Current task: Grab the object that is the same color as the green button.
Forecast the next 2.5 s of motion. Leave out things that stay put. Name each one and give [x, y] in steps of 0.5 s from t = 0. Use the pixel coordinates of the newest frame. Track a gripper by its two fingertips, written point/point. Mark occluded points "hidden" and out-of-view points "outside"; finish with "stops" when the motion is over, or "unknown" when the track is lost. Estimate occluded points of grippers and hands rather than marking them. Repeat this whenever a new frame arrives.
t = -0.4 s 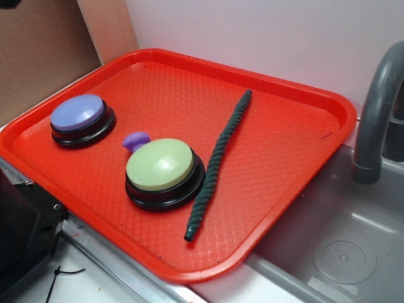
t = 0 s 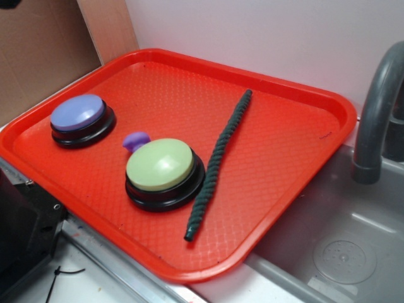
robot's right gripper: outside/[7, 12] [39, 27]/[78, 35] [147, 86]/[193, 90] [200, 132]/[249, 141] [218, 146]/[259, 155] [220, 144]/[237, 150]

